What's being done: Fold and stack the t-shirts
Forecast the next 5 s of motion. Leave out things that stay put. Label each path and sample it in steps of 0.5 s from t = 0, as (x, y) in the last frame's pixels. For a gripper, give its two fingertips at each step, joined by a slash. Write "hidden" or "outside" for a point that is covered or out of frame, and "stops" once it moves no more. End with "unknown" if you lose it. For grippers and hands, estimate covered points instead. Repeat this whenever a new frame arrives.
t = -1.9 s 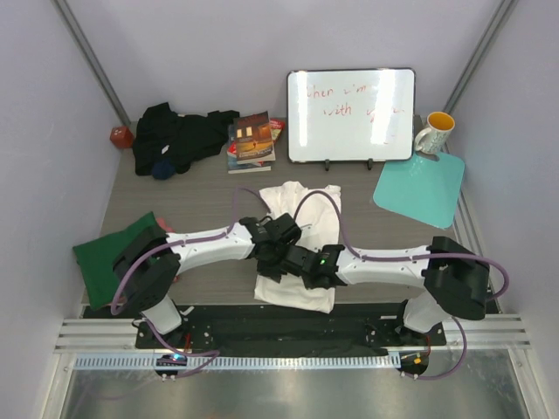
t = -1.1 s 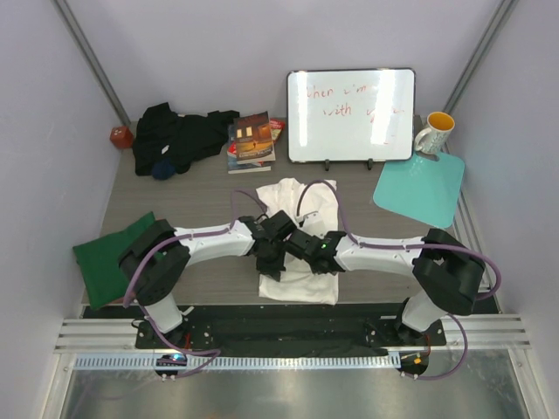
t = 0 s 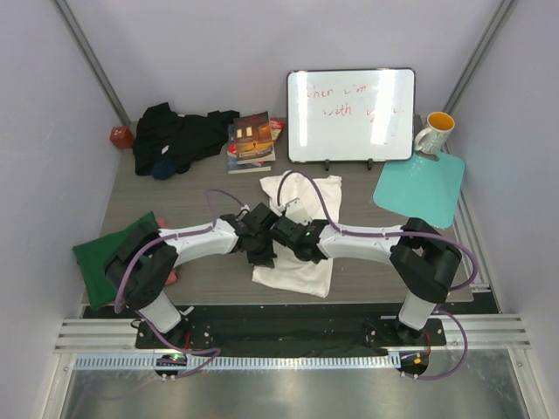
white t-shirt: (297, 234) (297, 234) (295, 244) (291, 244) (287, 244) (287, 244) (288, 244) (288, 244) stops
robot's left gripper: (273, 270)/(273, 270) (275, 280)/(275, 280) (275, 284)/(276, 284) (256, 257)/(261, 257) (242, 241)/(248, 240) (253, 247)/(253, 247) (266, 242)/(266, 242) (271, 229)/(271, 229) (268, 227)/(268, 227) (265, 203)/(270, 202) (248, 240)/(254, 238)
robot's right gripper: (316, 242)/(316, 242) (335, 199)/(336, 199) (330, 188)/(331, 187) (330, 187)/(331, 187) (319, 211)/(319, 211) (301, 241)/(301, 241) (300, 262)/(300, 262) (296, 270)/(296, 270) (291, 269)/(291, 269) (302, 261)/(303, 260) (312, 253)/(321, 251)

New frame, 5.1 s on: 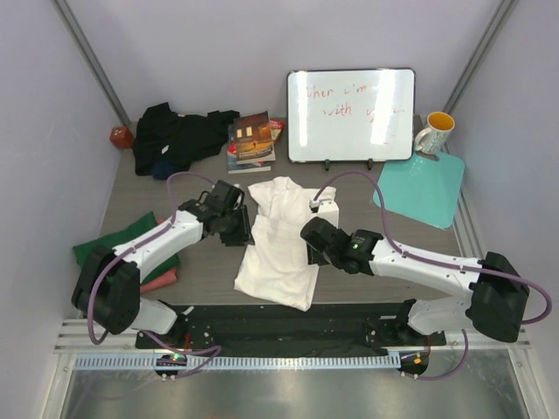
robot's left gripper: (246, 243)/(253, 242) (237, 249)/(248, 247) (251, 196)/(262, 192) (253, 200)/(261, 198) (266, 192)/(267, 192) (283, 188)/(283, 188) (295, 205)/(300, 204) (293, 204)/(300, 203) (298, 189)/(305, 188) (297, 196)/(304, 196) (275, 170)/(282, 169)
robot's right gripper: (309, 253)/(322, 251) (305, 267)/(320, 265) (299, 272)/(313, 269) (300, 271)/(313, 268) (303, 273)/(311, 271) (305, 275)/(312, 274) stops

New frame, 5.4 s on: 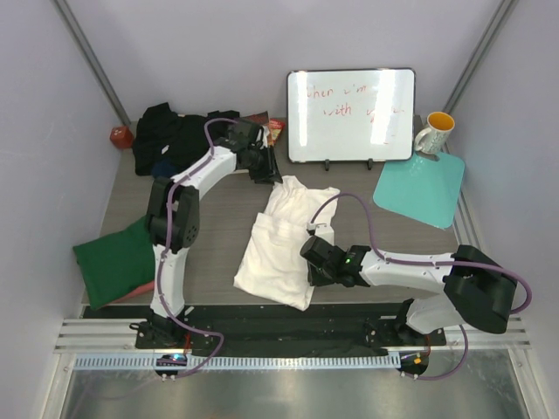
white t-shirt: (286, 244) (286, 244) (287, 246) (287, 243) (283, 236) (279, 229) stops
robot's left gripper: (276, 183)/(282, 181) (289, 196)/(295, 194) (297, 199)/(303, 197) (285, 193)/(291, 192) (274, 189)/(280, 187) (263, 186)/(268, 184) (258, 178)/(268, 175) (236, 206)/(248, 202) (237, 249)/(249, 244) (240, 260)/(253, 255) (237, 272)/(250, 268)
robot's right gripper: (309, 279)/(314, 278) (309, 279)/(314, 278) (309, 278)/(314, 277) (315, 278)/(320, 277) (316, 272)/(321, 272) (315, 266)/(326, 265) (316, 265)/(331, 263) (319, 270)/(339, 267) (307, 271)/(327, 266) (295, 274)/(313, 270) (293, 274)/(311, 270)

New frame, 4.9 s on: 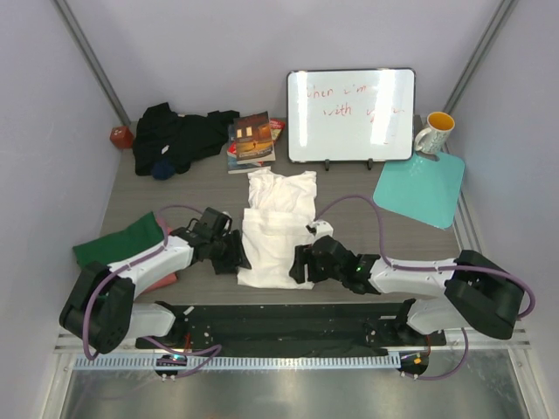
white t-shirt: (279, 230) (279, 230) (280, 233) (284, 235) (287, 221) (288, 205) (288, 198) (289, 198) (291, 194) stops
robot's left gripper: (237, 271)/(250, 266) (242, 273)/(254, 268) (248, 274)/(248, 274) (251, 275)/(251, 275) (259, 232)/(259, 232) (264, 207)/(264, 207) (267, 181)/(267, 181) (272, 177)/(273, 177) (278, 169)/(278, 169) (272, 170)/(279, 168) (253, 159)/(264, 155)
robot's right gripper: (291, 273)/(308, 269) (300, 277)/(318, 275) (293, 274)/(300, 274) (306, 281)/(306, 281) (302, 262)/(302, 262) (311, 226)/(311, 225) (314, 199)/(314, 199) (316, 193)/(316, 193) (317, 190)/(317, 190) (321, 182)/(329, 183) (323, 151)/(331, 152)

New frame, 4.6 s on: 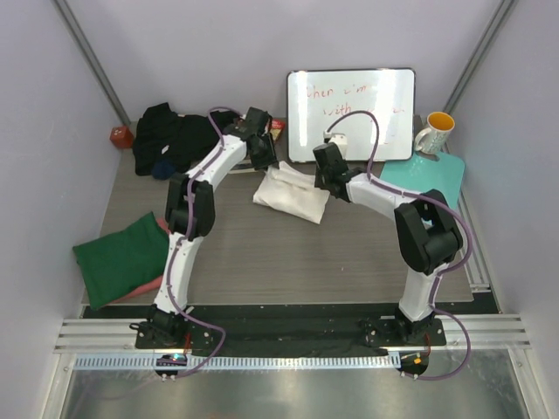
white t-shirt: (293, 193) (293, 192) (293, 192) (292, 196) (288, 200) (283, 220) (277, 235) (275, 238) (270, 236) (267, 235) (264, 236)
robot's left gripper: (270, 169)/(278, 166) (252, 155)/(263, 152) (282, 181)/(282, 181) (288, 200)/(288, 200) (281, 209)/(281, 209) (276, 233)/(276, 233) (261, 239)/(268, 239) (274, 213)/(275, 213) (254, 224)/(254, 224) (252, 224)/(252, 224) (242, 223)/(251, 222)
robot's right gripper: (321, 179)/(330, 180) (323, 152)/(330, 152) (310, 184)/(310, 184) (313, 197)/(313, 197) (305, 172)/(305, 172) (305, 179)/(305, 179) (310, 177)/(313, 176) (303, 208)/(303, 208) (305, 231)/(305, 231) (304, 229)/(304, 229) (311, 225)/(311, 225)

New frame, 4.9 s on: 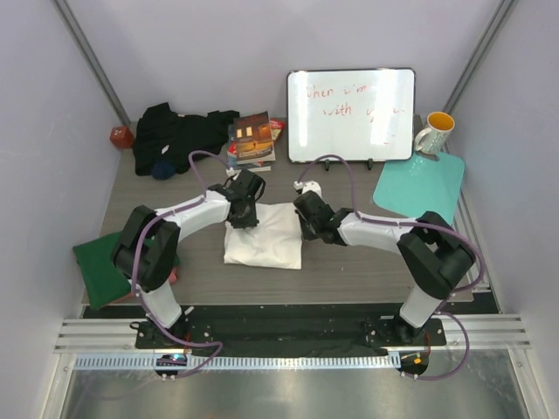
white t-shirt: (265, 236) (263, 235) (262, 235) (261, 234) (258, 233) stops
robot's left gripper: (246, 226)/(251, 225) (247, 210)/(253, 209) (242, 215)/(242, 215) (240, 217)/(240, 217) (234, 219)/(234, 219) (217, 221)/(223, 220) (208, 238)/(223, 232) (208, 255)/(227, 245) (209, 261)/(226, 249) (201, 254)/(218, 240) (218, 250)/(233, 237)
robot's right gripper: (308, 230)/(308, 230) (296, 199)/(296, 199) (294, 215)/(294, 215) (294, 213)/(294, 213) (295, 212)/(295, 212) (306, 210)/(306, 210) (291, 217)/(305, 212) (290, 225)/(303, 221) (289, 228)/(302, 225) (290, 228)/(303, 224) (288, 221)/(300, 218)

